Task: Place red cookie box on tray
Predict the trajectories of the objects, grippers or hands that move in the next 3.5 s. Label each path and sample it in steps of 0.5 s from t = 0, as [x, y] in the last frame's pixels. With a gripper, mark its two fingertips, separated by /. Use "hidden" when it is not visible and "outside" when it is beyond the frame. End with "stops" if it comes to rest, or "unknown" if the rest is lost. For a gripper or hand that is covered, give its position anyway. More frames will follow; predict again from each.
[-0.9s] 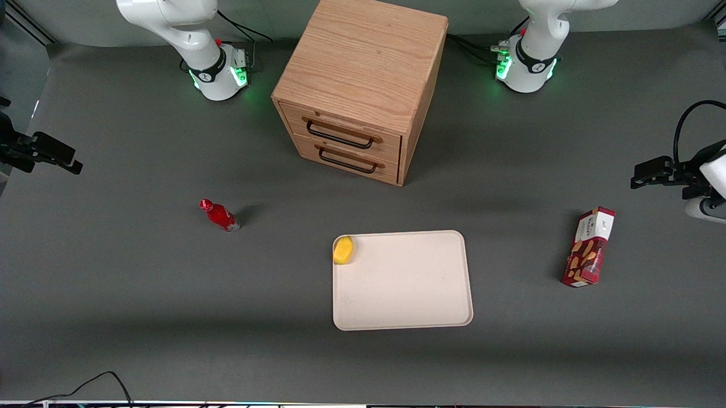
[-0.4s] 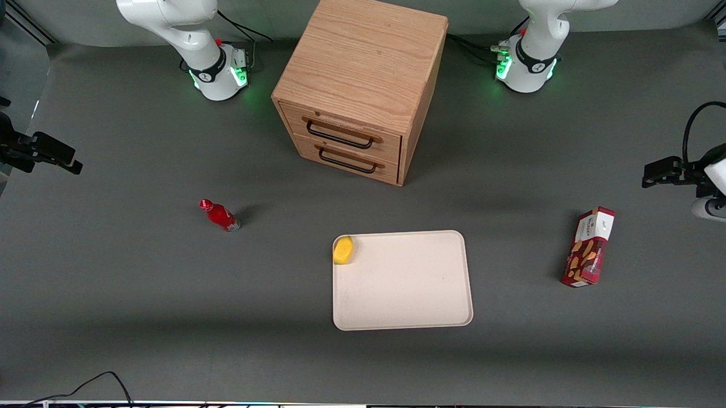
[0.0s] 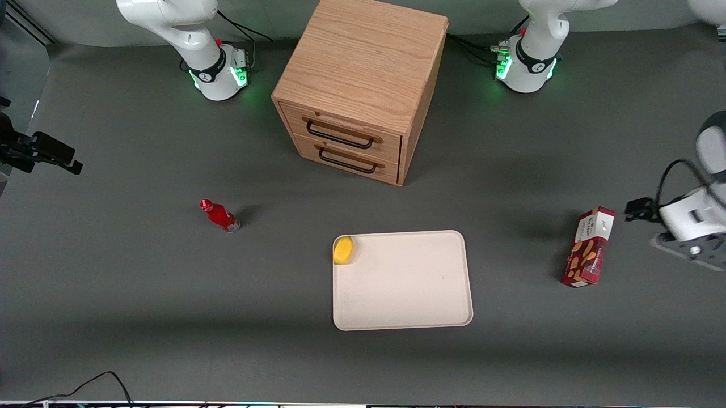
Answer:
red cookie box: [589, 247] [589, 247] [576, 247] [533, 247] [490, 247] [460, 266] stops
right gripper: [626, 219]/[628, 205] [606, 237]/[601, 224] [580, 249]/[569, 239] [537, 249]/[522, 241] [493, 249]/[476, 244] [463, 266]/[444, 262] [471, 263]/[454, 258] [514, 238]/[509, 227]

